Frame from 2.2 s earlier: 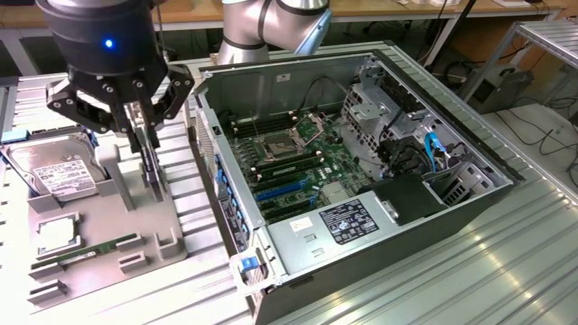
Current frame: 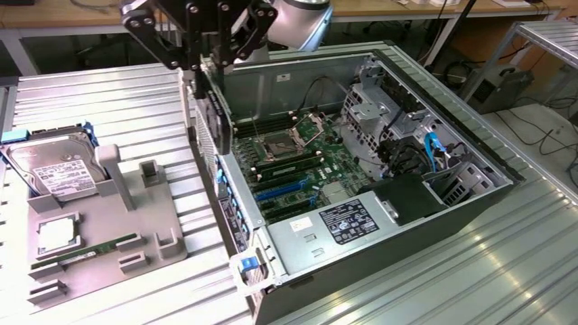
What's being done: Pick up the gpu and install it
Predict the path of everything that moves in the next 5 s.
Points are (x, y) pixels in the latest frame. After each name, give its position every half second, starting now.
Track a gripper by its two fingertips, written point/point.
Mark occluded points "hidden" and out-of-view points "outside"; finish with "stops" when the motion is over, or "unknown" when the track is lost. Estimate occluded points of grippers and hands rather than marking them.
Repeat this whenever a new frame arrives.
graphics card with black fan: (215, 111) (233, 109) (250, 107) (268, 104) (286, 102) (297, 102) (303, 104) (313, 105) (322, 105) (325, 106) (327, 107)
gripper: (218, 91)/(203, 94) (238, 87)/(224, 90) (258, 84)/(244, 86) (276, 82)/(263, 85) (291, 85)/(280, 87) (304, 89)/(293, 91) (310, 94)/(299, 97) (316, 98)/(306, 100) (330, 101)/(320, 103) (338, 104)/(328, 106) (338, 104)/(328, 106)

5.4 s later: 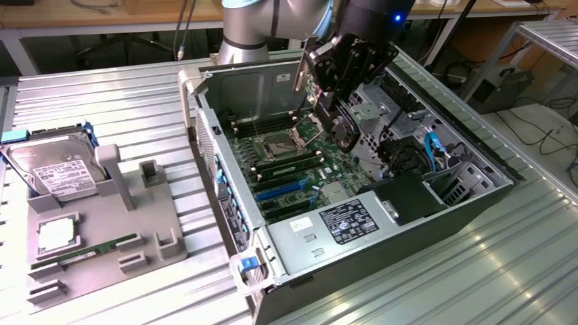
graphics card with black fan: (330, 108) (330, 108) (329, 109) (329, 109) (326, 109) (324, 110) (322, 110) (320, 111) (318, 112) stops
gripper: (338, 104)/(329, 106) (338, 104)/(329, 107) (338, 104)/(328, 107) (336, 104)/(328, 108) (335, 105)/(327, 109) (334, 105)/(327, 110) (332, 106)/(326, 111) (331, 106)/(326, 112) (330, 107)/(326, 114) stops

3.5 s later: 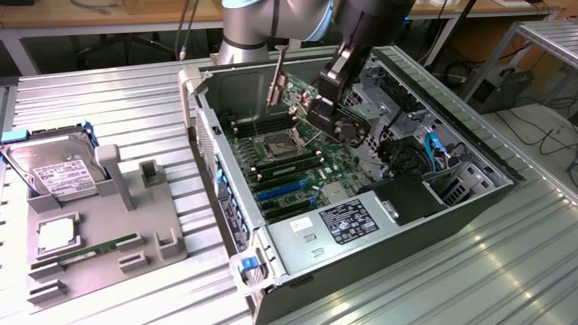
graphics card with black fan: (320, 111) (318, 112) (317, 113) (315, 114) (314, 115) (313, 117) (312, 121) stops

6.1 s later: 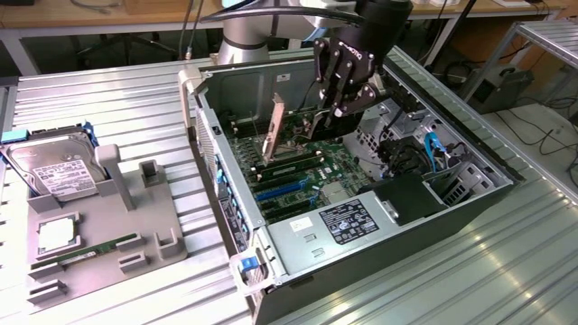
graphics card with black fan: (314, 128) (316, 130) (317, 132) (317, 134) (315, 137) (312, 140) (308, 143) (307, 144) stops
gripper: (324, 117)/(330, 124) (324, 118)/(331, 125) (324, 119)/(332, 126) (324, 120)/(332, 127) (322, 124)/(330, 131) (320, 129)/(327, 136) (317, 134)/(323, 141) (317, 134)/(323, 141) (317, 134)/(323, 141) (317, 134)/(322, 141) (313, 138)/(319, 146)

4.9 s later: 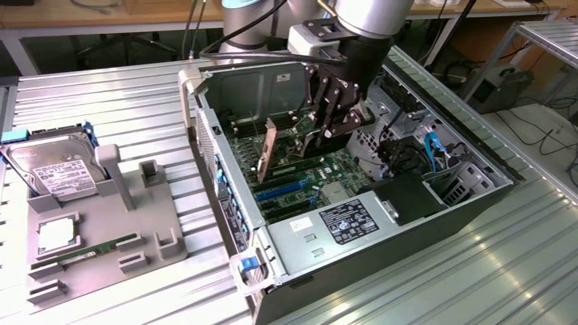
graphics card with black fan: (305, 146) (301, 153) (297, 157) (295, 160) (294, 162) (294, 162) (294, 163) (294, 164) (293, 165) stops
gripper: (314, 137)/(320, 145) (310, 143)/(315, 150) (308, 146)/(313, 154) (307, 150)/(311, 157) (307, 151)/(311, 158) (307, 151)/(311, 159) (306, 153)/(311, 160) (306, 153)/(311, 160) (306, 154)/(311, 161) (302, 159)/(307, 166) (302, 159)/(306, 167)

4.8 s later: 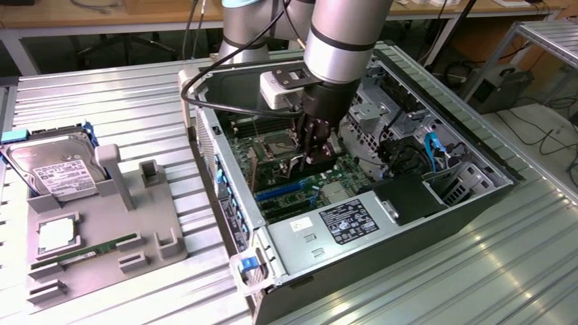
graphics card with black fan: (290, 168) (290, 168) (290, 169) (288, 171) (286, 173) (284, 174) (282, 176) (280, 177) (278, 179) stops
gripper: (302, 159)/(306, 167) (302, 159)/(306, 167) (302, 160)/(306, 167) (300, 161)/(304, 169) (296, 163)/(301, 171) (294, 165)/(299, 172) (292, 166)/(296, 173) (290, 167)/(294, 175) (289, 170)/(292, 177) stops

